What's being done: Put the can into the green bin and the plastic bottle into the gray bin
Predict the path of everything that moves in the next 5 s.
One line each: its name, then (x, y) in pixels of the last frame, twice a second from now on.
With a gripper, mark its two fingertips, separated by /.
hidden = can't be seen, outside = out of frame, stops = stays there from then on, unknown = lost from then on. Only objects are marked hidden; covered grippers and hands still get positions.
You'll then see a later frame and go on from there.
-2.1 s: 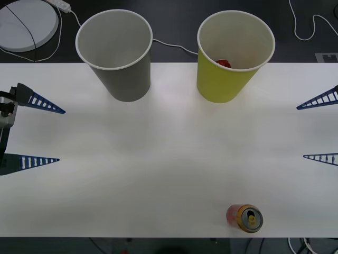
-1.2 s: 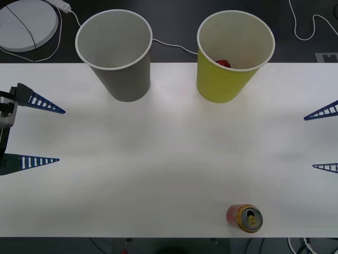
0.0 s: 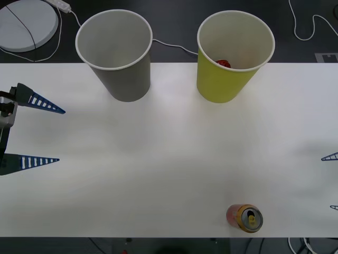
red and yellow Coca-Cola can: (245, 218) (245, 218) (245, 218) (245, 218) (245, 218) (245, 218) (245, 218) (245, 218) (246, 215) (255, 201) (270, 179)
robot's right gripper: (334, 212)/(324, 167) (330, 242)/(319, 196) outside/(307, 216) outside/(292, 213) outside/(274, 210) (260, 246)/(261, 204) (241, 245)/(244, 204) (237, 240)/(239, 210) (237, 229)/(237, 219) (243, 214)/(243, 205) (260, 190)/(259, 182)

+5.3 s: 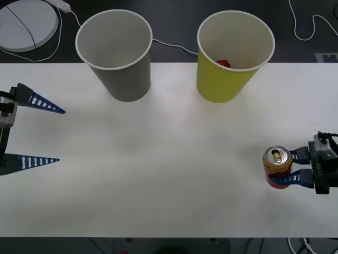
red and yellow Coca-Cola can: (278, 167) (296, 150) (316, 130) (326, 92) (320, 52) (290, 29) (259, 28) (242, 50) (228, 59) (221, 60) (220, 61)
robot's right gripper: (269, 179)/(268, 171) (285, 164)/(285, 156) (306, 145)/(307, 138) (322, 105)/(325, 98) (311, 67)/(315, 60) (280, 44)/(284, 37) (251, 38)/(255, 32) (243, 42)/(254, 26) (253, 39)/(270, 10) (284, 45)/(294, 12) (314, 86)/(316, 42)

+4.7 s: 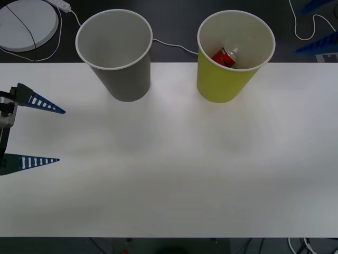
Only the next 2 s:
robot's right gripper: (300, 60)/(305, 22) (322, 110)/(320, 63) (333, 147)/(325, 100) (337, 163)/(329, 116) (327, 176)/(318, 131)

